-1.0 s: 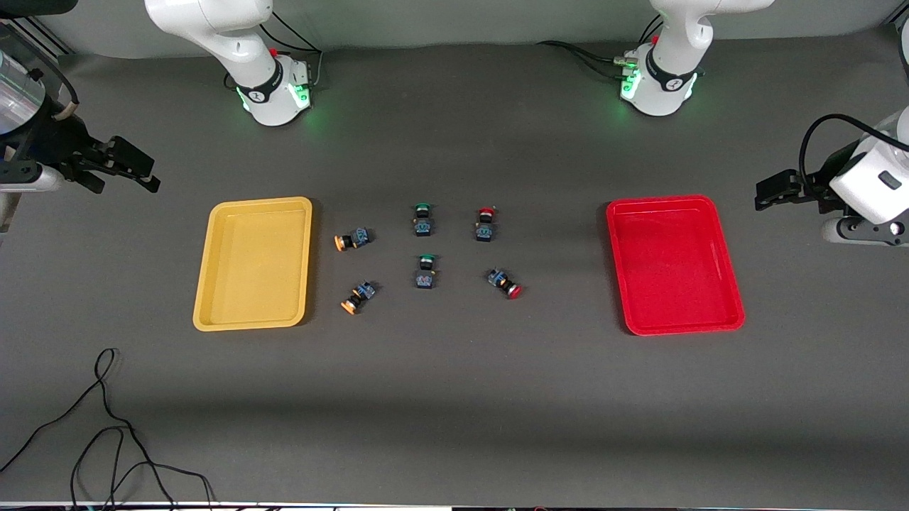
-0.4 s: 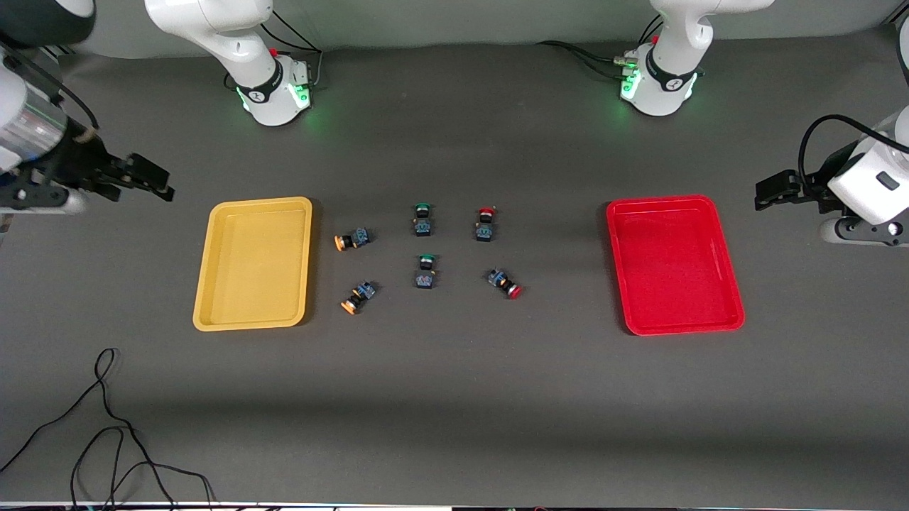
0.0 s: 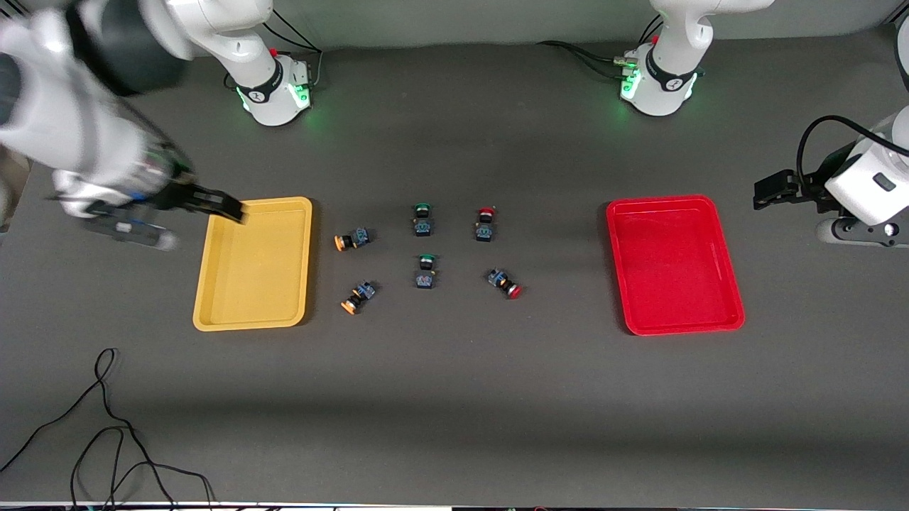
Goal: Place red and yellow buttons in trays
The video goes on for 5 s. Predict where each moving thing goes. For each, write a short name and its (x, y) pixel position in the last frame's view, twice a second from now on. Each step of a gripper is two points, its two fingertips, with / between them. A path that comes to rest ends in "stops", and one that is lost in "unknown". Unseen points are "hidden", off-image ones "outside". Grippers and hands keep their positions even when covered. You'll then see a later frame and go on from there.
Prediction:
yellow push button: (352, 238) (352, 238) (352, 238) (352, 239) (343, 240) (297, 235) (258, 233) (254, 234) (259, 237) hidden hidden
red push button: (484, 224) (484, 224) (484, 224) (484, 224) hidden hidden hidden hidden (656, 262) (651, 264) (646, 266)
robot's left gripper: (758, 205)/(817, 208) (708, 205)/(764, 210) (539, 191)/(589, 192) (471, 205)/(514, 206) (467, 224)/(503, 225) (472, 228)/(500, 229) (484, 241)/(499, 240) (589, 263)/(606, 259) (643, 267)/(659, 264) (633, 274)/(657, 270) (655, 262)/(697, 255)
robot's right gripper: (203, 209)/(247, 220) (325, 222)/(358, 240) (341, 227)/(368, 248) (348, 230)/(368, 247) (351, 235)/(363, 245) (317, 225)/(330, 236) (251, 226)/(265, 236) (251, 229)/(263, 238) (240, 235)/(268, 254) (299, 267)/(326, 292) (345, 291)/(370, 315)

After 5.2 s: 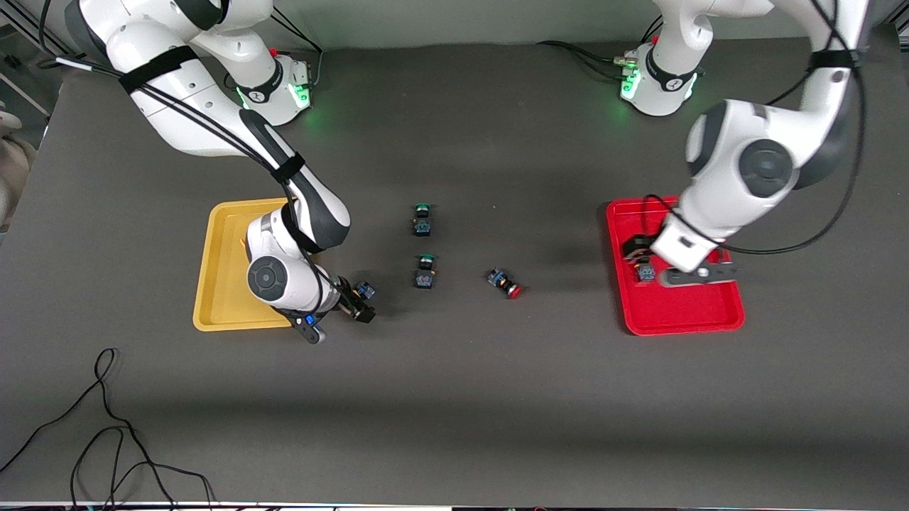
yellow push button: (358, 297) (334, 290) (298, 280) (247, 281) (259, 285) stops
red push button: (504, 284) hidden hidden hidden hidden hidden (695, 260) (686, 265) stops
robot's left gripper: (628, 260)/(671, 255) (507, 273)/(547, 260) (491, 293)/(521, 273) (496, 291)/(513, 279) (511, 286)/(522, 279) (623, 270)/(637, 267) (693, 270)/(708, 270) (681, 271)/(700, 271) (713, 260)/(759, 262) (749, 226)/(805, 229) (756, 210)/(814, 214)
robot's right gripper: (346, 287)/(371, 311) (355, 289)/(367, 301) (294, 274)/(305, 283) (242, 278)/(252, 285) (252, 279)/(266, 288) (218, 264)/(250, 284) (166, 219)/(208, 230) (107, 188)/(158, 186) (112, 191)/(163, 188) (113, 195)/(165, 192) (109, 198)/(161, 195)

